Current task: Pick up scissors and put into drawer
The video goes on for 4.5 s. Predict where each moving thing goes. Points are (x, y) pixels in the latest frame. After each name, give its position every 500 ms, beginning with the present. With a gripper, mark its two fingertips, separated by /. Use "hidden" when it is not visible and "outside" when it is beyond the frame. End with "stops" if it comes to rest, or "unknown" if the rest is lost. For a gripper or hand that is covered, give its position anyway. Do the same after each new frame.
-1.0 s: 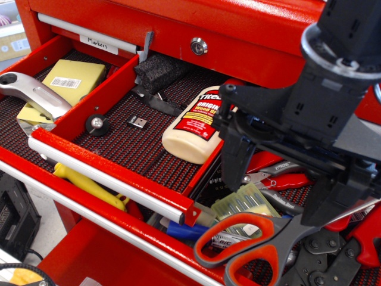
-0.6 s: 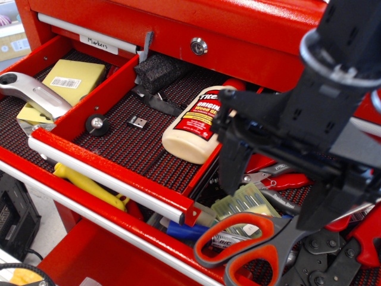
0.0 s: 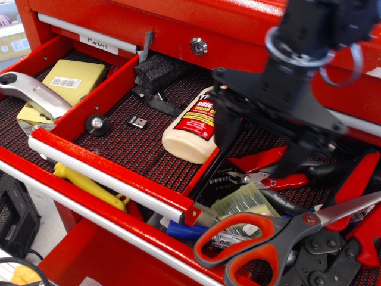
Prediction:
red and gray scissors: (279, 240) (279, 240) (279, 240) (279, 240) (279, 240) (279, 242) (281, 247) (270, 210) (245, 150) (173, 122)
black robot gripper: (223, 149)/(279, 176) (244, 148)/(299, 179) (266, 148)/(319, 182) (277, 177)/(325, 217) (288, 206)/(331, 251) (289, 219)/(324, 255) (287, 231)/(308, 254) (275, 198)/(296, 222) (250, 146)/(271, 170) (192, 118)/(205, 142)

